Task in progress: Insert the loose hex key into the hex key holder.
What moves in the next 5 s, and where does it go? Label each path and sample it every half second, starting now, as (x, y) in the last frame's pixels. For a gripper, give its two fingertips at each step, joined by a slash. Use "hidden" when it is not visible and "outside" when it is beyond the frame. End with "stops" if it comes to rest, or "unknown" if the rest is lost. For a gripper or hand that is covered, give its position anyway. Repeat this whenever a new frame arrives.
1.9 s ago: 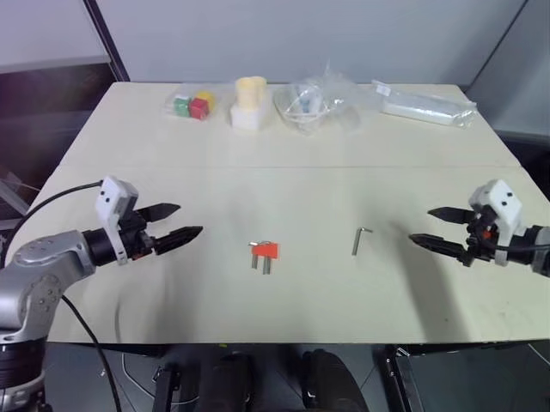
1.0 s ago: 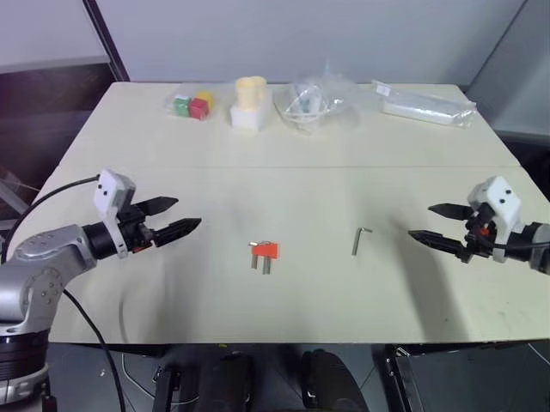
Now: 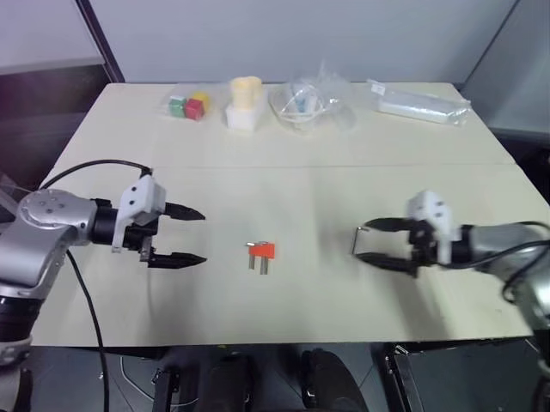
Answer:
orange hex key holder with keys: (264, 253) (264, 253) (263, 253) (260, 232) (258, 184) (257, 161) (257, 158) (255, 160) (251, 168) (262, 186) (265, 193)
left gripper: (205, 218)/(207, 259) (208, 227)/(211, 268) (208, 232)/(213, 274) (210, 215)/(218, 251) (218, 173)/(228, 195) (242, 149)/(252, 167) (258, 152)/(265, 162) (257, 159)/(263, 163) (254, 165)/(259, 173) (265, 182)/(271, 190) (267, 190)/(273, 197)
right gripper: (363, 224)/(354, 255) (305, 230)/(300, 261) (275, 233)/(271, 262) (268, 219)/(267, 238) (267, 172)/(268, 191) (266, 148)/(268, 168) (266, 145)/(268, 166) (270, 143)/(272, 179) (363, 173)/(345, 202) (354, 218)/(344, 221) (342, 225)/(337, 223)

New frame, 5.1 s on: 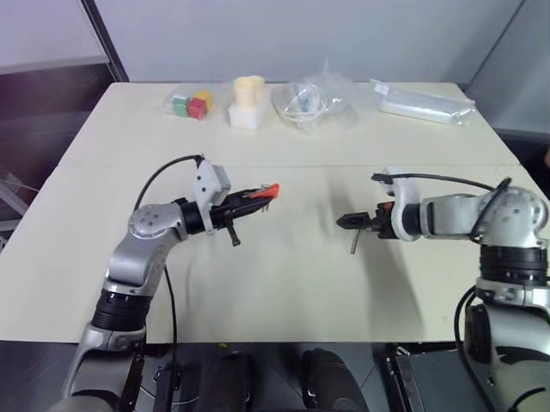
orange hex key holder with keys: (265, 194) (269, 196) (269, 195) (267, 193) (267, 195) (268, 194) (269, 194) (268, 188) (270, 164) (272, 140) (277, 137)
silver hex key: (357, 239) (357, 239) (356, 237) (347, 232) (341, 228) (338, 227) (342, 229) (338, 216) (321, 140) (304, 63) (298, 75)
left gripper: (267, 191)/(273, 197) (272, 193)/(278, 200) (272, 192)/(278, 199) (271, 190)/(277, 197) (271, 191)/(278, 198) (272, 191)/(278, 198) (272, 190)/(278, 197) (272, 184)/(278, 191) (274, 161)/(279, 167) (276, 138)/(281, 143) (280, 135)/(285, 140)
right gripper: (342, 224)/(336, 222) (343, 225)/(337, 222) (335, 235)/(328, 233) (335, 233)/(328, 233) (338, 230)/(335, 232) (326, 230)/(322, 230) (326, 227)/(323, 226) (326, 211)/(324, 209) (317, 131)/(314, 131) (308, 51)/(303, 52) (301, 63)/(296, 64)

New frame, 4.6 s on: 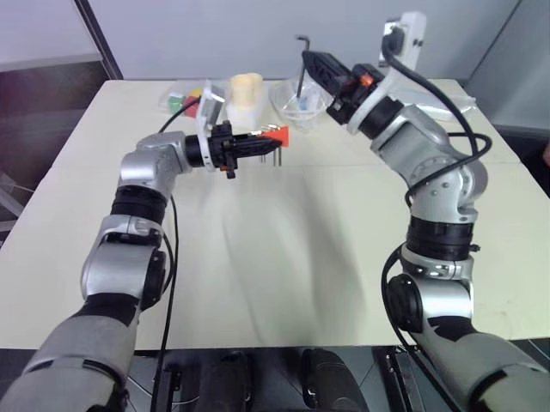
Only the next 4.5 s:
orange hex key holder with keys: (274, 139) (277, 136) (280, 134) (281, 132) (280, 131) (279, 131) (277, 140) (261, 180) (251, 204) (249, 207)
silver hex key: (303, 64) (297, 77) (290, 90) (293, 89) (292, 97) (289, 112) (285, 141) (269, 183) (259, 205) (257, 206)
left gripper: (278, 137)/(283, 142) (281, 134)/(286, 139) (284, 131)/(289, 136) (284, 129)/(289, 134) (284, 129)/(289, 133) (283, 129)/(288, 134) (279, 137)/(284, 142) (263, 177)/(267, 181) (252, 201)/(262, 209) (247, 203)/(266, 218)
right gripper: (307, 52)/(302, 53) (300, 66)/(295, 67) (293, 80)/(288, 81) (295, 78)/(290, 79) (294, 84)/(289, 85) (294, 92)/(283, 96) (316, 104)/(288, 118) (343, 158)/(321, 184) (340, 167)/(318, 194) (340, 167)/(318, 194)

